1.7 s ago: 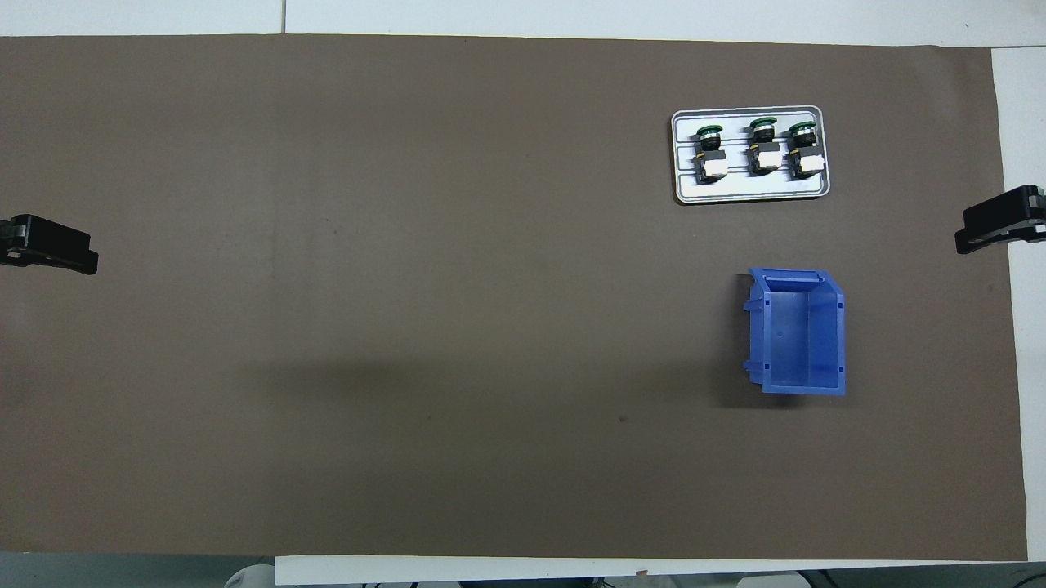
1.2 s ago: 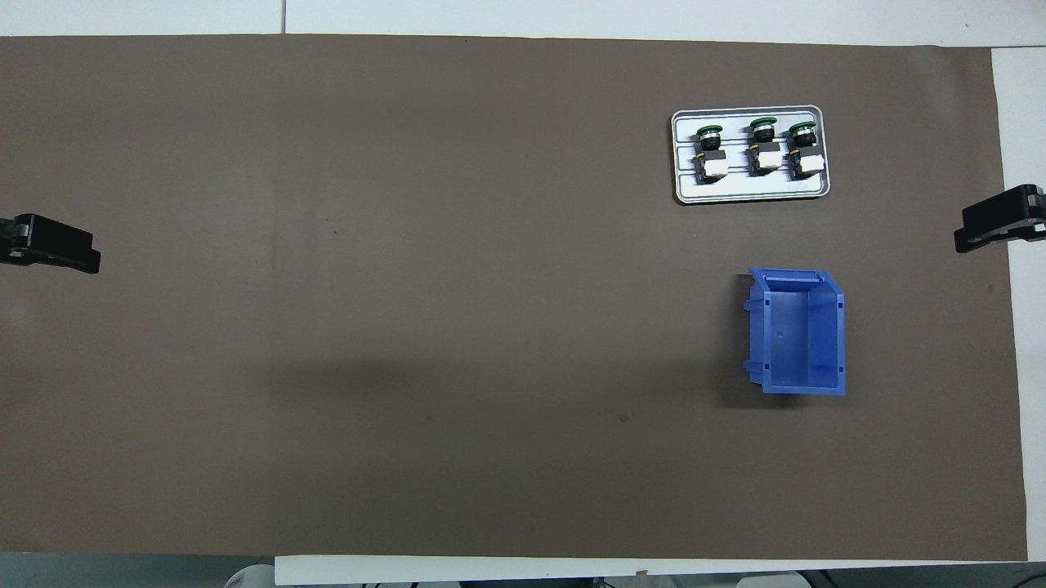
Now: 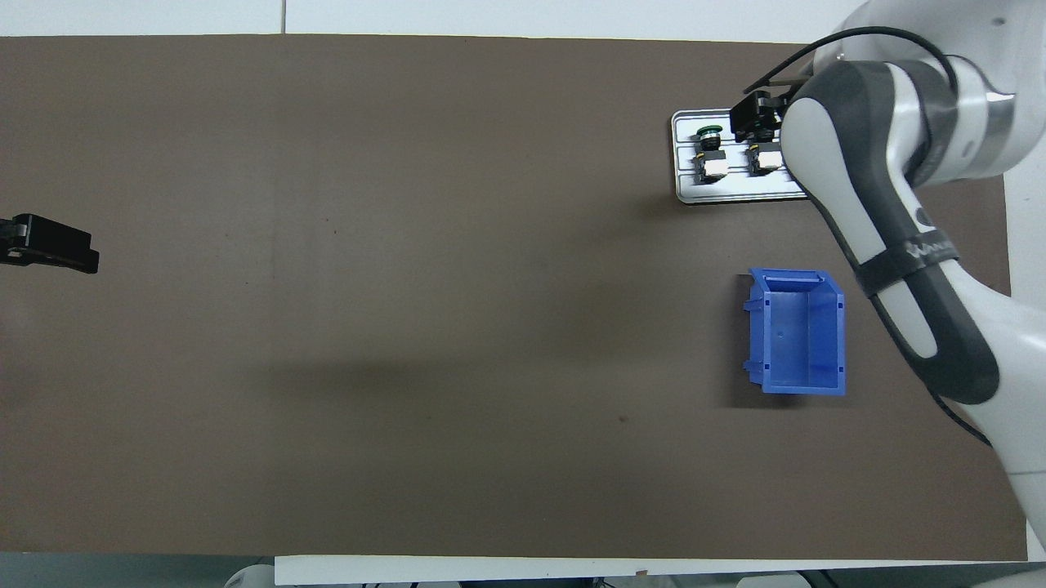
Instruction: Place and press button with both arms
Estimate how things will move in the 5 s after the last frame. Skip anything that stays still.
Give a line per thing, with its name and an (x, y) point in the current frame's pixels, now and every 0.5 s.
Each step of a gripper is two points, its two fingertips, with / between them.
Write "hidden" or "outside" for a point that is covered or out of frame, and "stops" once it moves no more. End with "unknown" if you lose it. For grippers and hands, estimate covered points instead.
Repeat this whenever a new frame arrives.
robot's right gripper: (796, 131)/(731, 135) (743, 136)/(687, 141) (729, 160)/(684, 167) (724, 163)/(701, 168) (708, 175)/(682, 178) (616, 229)/(590, 222) (550, 281)/(532, 261) (503, 293)/(497, 269) (501, 310)/(496, 287) (498, 316)/(490, 279) (538, 278)/(516, 220)

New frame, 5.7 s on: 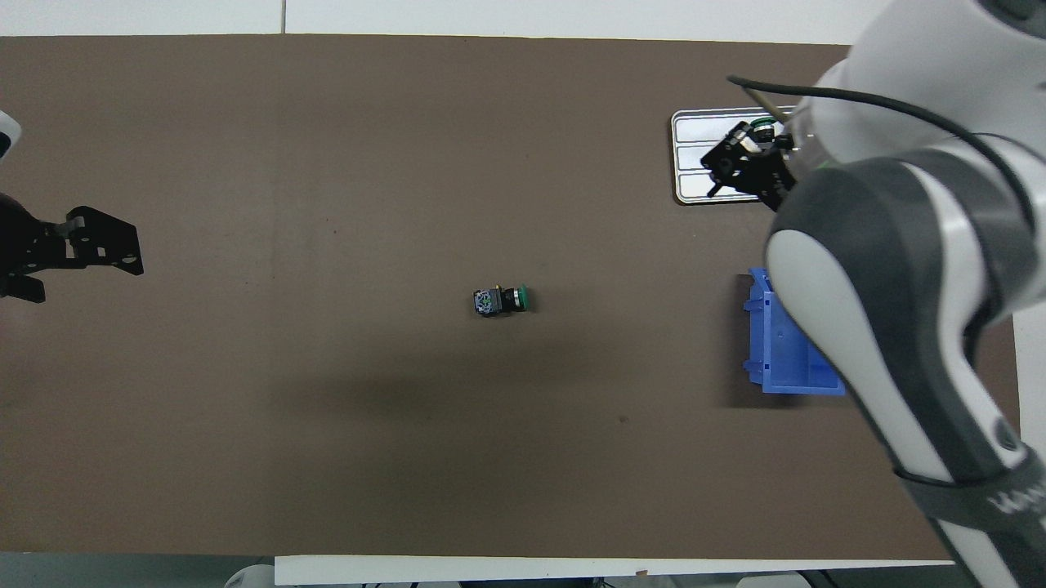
robot's left gripper: (128, 264)/(35, 290) (230, 268)/(154, 316) (331, 249)/(281, 308) (419, 239)/(397, 303) (476, 255)/(466, 316) (497, 251)/(495, 310) (504, 257)/(504, 313) (506, 265)/(507, 320) (504, 270)/(507, 321) (506, 277)/(508, 313) (508, 286)/(509, 305)
robot's right gripper: (775, 249)/(713, 194) (993, 263)/(898, 233) (1030, 254)/(933, 249) stops

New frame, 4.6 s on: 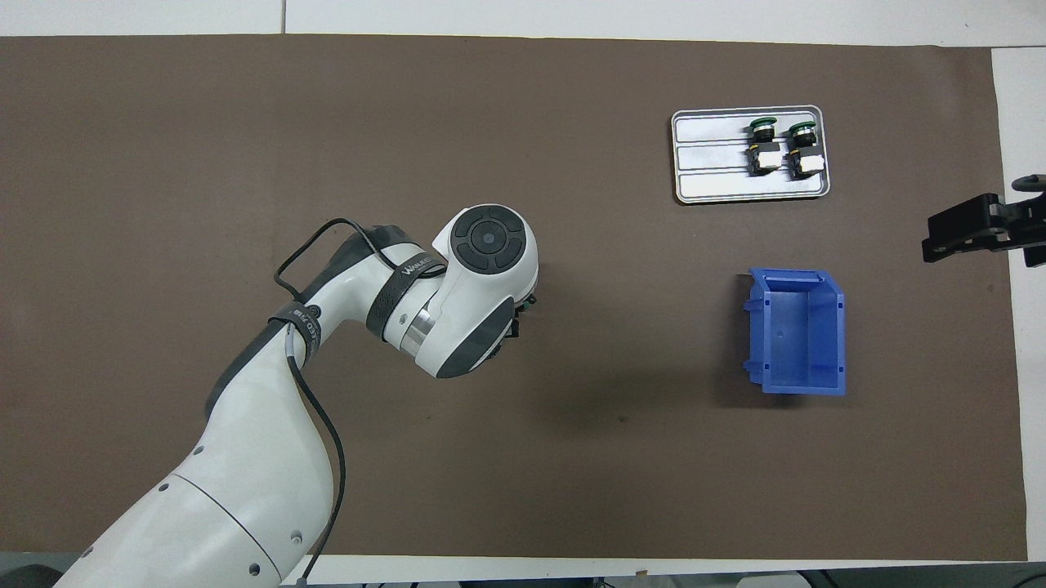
robot's left gripper: (506, 279)/(508, 311) (509, 285)/(509, 305) (505, 264)/(506, 285) (464, 237)/(466, 259) (456, 239)/(455, 260) (467, 242)/(466, 264) (465, 246)/(466, 268) (461, 241)/(463, 262) (468, 249)/(470, 271) stops

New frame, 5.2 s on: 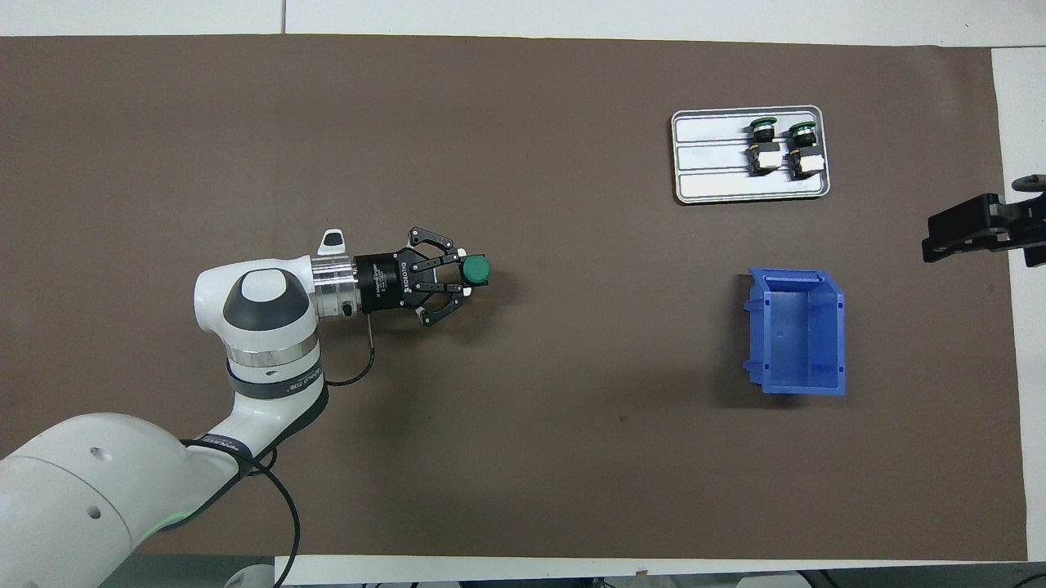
robot's left gripper: (478, 256)/(481, 277) (481, 260)/(485, 280) (481, 262)/(485, 282) (481, 262)/(485, 283) (479, 256)/(484, 289) (468, 244)/(478, 301) (464, 243)/(474, 301) (457, 246)/(468, 304) (438, 251)/(447, 312) (409, 258)/(404, 320) (401, 243)/(378, 301)

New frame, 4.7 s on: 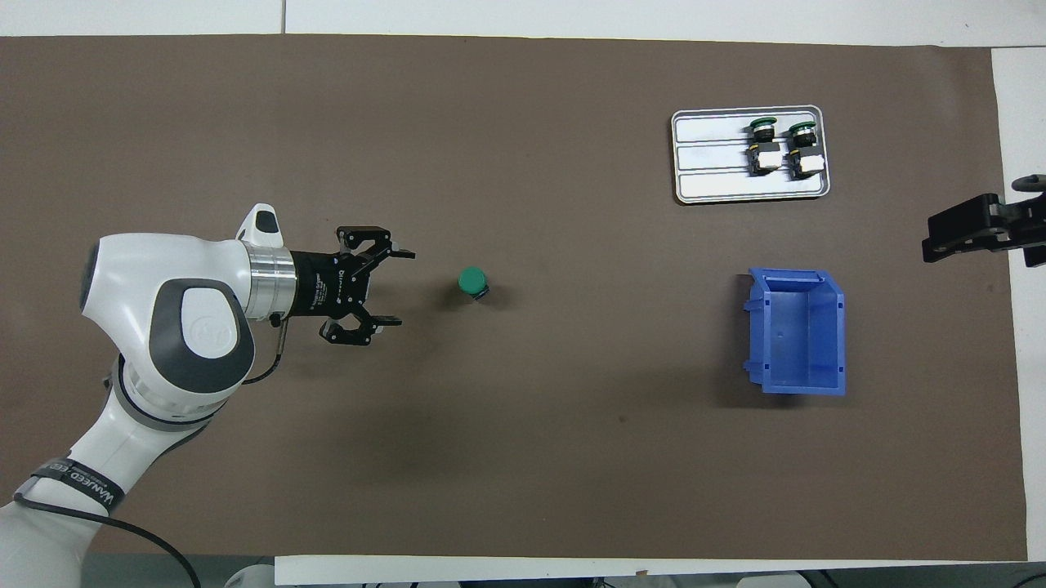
robot's left gripper: (407, 253)/(395, 314) (392, 237)/(361, 291) (391, 241)/(346, 276) (437, 245)/(422, 254) (460, 267)/(458, 268) (471, 278)/(470, 278) (472, 279)/(471, 279) (472, 280)/(472, 280) (471, 253)/(435, 273) (415, 247)/(353, 275) (274, 242)/(202, 262)

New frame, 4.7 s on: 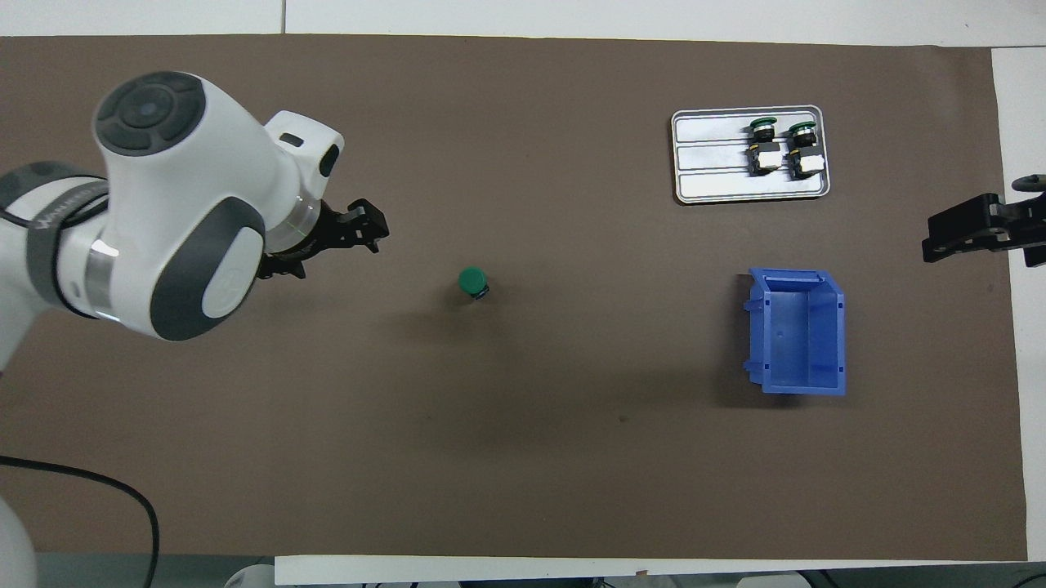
robot's left gripper: (366, 244)/(299, 268) (223, 245)/(147, 265) (124, 254)/(35, 273) (73, 254)/outside (49, 262)/outside (41, 262)/outside stops
robot's right gripper: (1026, 256)/(930, 252) (1026, 256)/(930, 252) (1026, 256)/(930, 252) (1026, 256)/(930, 252) (1026, 256)/(930, 252) (1026, 256)/(930, 252) (1025, 260)/(928, 256) (788, 228)/(703, 234) (498, 212)/(427, 225) (485, 238)/(427, 258) (492, 258)/(439, 283)

